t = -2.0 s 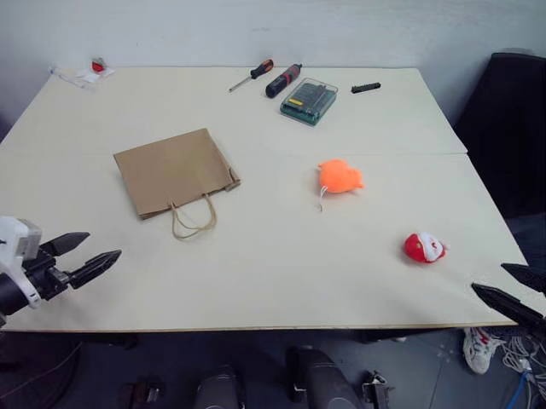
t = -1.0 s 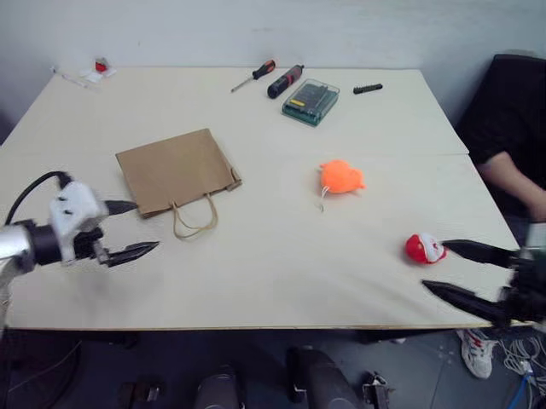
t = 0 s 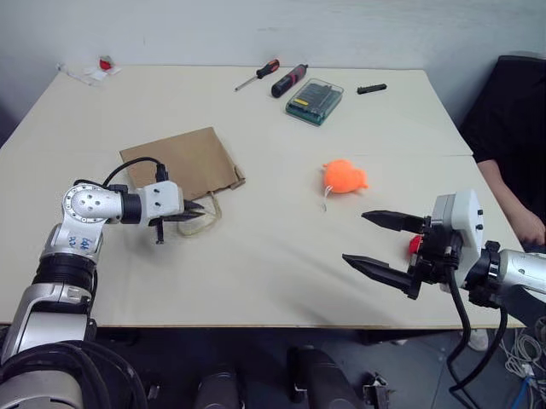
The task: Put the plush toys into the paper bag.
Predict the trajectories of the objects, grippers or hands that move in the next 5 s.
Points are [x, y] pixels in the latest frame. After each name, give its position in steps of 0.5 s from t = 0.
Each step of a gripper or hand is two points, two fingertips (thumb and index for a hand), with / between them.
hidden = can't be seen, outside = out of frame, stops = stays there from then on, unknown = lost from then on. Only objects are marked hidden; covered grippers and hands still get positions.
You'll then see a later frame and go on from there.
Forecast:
brown paper bag: [181, 171] [210, 210] [222, 213] [222, 203] [220, 203] [220, 211] [218, 210] [217, 209] [215, 210] [212, 214] [217, 205]
orange plush toy: [340, 176] [340, 176] [340, 176] [340, 176] [340, 176] [335, 175] [317, 183] [290, 196] [250, 209] [215, 223] [214, 216]
red Santa plush toy: [424, 247] hidden [424, 247] [424, 247] [424, 247] [419, 244] [417, 243] stops
left gripper: [204, 207]/[205, 214] [254, 190]/[254, 193] [270, 186]/[270, 189] [230, 130]/[231, 134] [233, 142]/[234, 146] [236, 157]/[237, 161] [237, 157]/[238, 161] [238, 157]/[239, 160] [249, 169]/[250, 172] [259, 173]/[260, 177] [255, 157]/[256, 161]
right gripper: [361, 215]/[342, 256] [314, 217]/[305, 231] [251, 221]/[251, 224] [250, 228]/[250, 232] [285, 212]/[285, 215] [344, 176]/[328, 203] [327, 180]/[316, 205] [296, 194]/[294, 207] [255, 204]/[254, 213] [218, 215]/[219, 226] [220, 209]/[218, 225]
human hand: [544, 230]/[542, 244] [537, 224]/[533, 236] [538, 223]/[535, 235] [540, 224]/[537, 236] [539, 223]/[536, 235] [536, 220]/[532, 232] [534, 218]/[531, 230] [531, 215]/[528, 227] stops

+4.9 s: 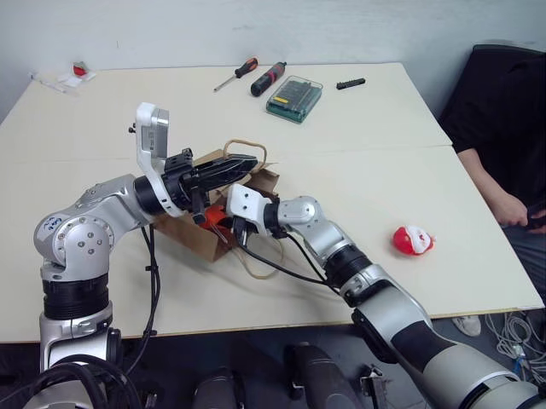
brown paper bag: [215, 205] [225, 204] [234, 203] [234, 205] [234, 205] [237, 208] [233, 214] [233, 217] [234, 219] [236, 218] [290, 175]
orange plush toy: [210, 216] [232, 216] [235, 216] [233, 218] [231, 218] [241, 221] [245, 227] [242, 230] [242, 230] [244, 229] [293, 186]
red Santa plush toy: [414, 240] [418, 243] [422, 246] [422, 246] [421, 241] [309, 208] [257, 202] [254, 210] [255, 211] [257, 210] [314, 169]
left gripper: [257, 158]/[258, 162] [247, 153]/[248, 157] [241, 153]/[242, 156] [248, 156]/[249, 160] [244, 155]/[245, 159] [253, 155]/[254, 158] [264, 178]/[265, 182] [249, 159]/[250, 162] [250, 154]/[251, 158] [253, 153]/[254, 156] [255, 110]/[256, 113]
right gripper: [214, 210]/[214, 223] [242, 203]/[234, 233] [398, 223]/[368, 244] [432, 237]/[405, 242] [426, 241]/[409, 245] [308, 205]/[301, 216] [259, 197]/[256, 208] [287, 195]/[269, 215] [306, 244]/[301, 251] [306, 235]/[305, 239] [362, 136]/[361, 140]
human hand: [527, 212]/[524, 225] [533, 216]/[530, 228] [541, 223]/[537, 235] [538, 221]/[535, 233] [536, 221]/[533, 233] [541, 223]/[537, 235] [534, 218]/[529, 231] [536, 222]/[532, 234] [535, 225]/[530, 238] [537, 227]/[533, 240] outside

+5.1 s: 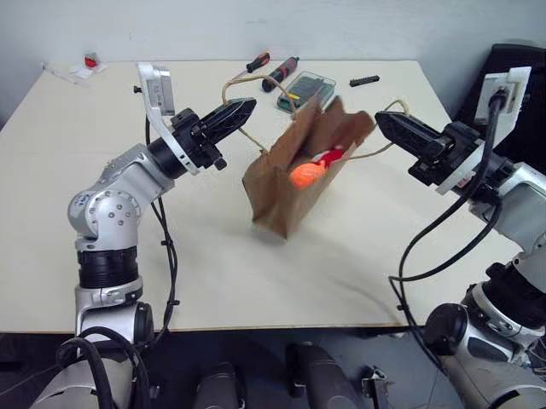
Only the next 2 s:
brown paper bag: [303, 164] [293, 168] [295, 168] [292, 165] [293, 162]
orange plush toy: [305, 176] [293, 176] [292, 176] [288, 175] [288, 173]
red Santa plush toy: [328, 159] [308, 158] [307, 158] hidden hidden
left gripper: [255, 99]/[256, 102] [249, 118]/[256, 122] [251, 178]/[273, 204] [257, 169]/[279, 191] [264, 164]/[283, 179]
right gripper: [376, 112]/[375, 117] [345, 136]/[333, 146] [343, 188]/[320, 204] [312, 198]/[301, 207] [290, 204]/[289, 208]

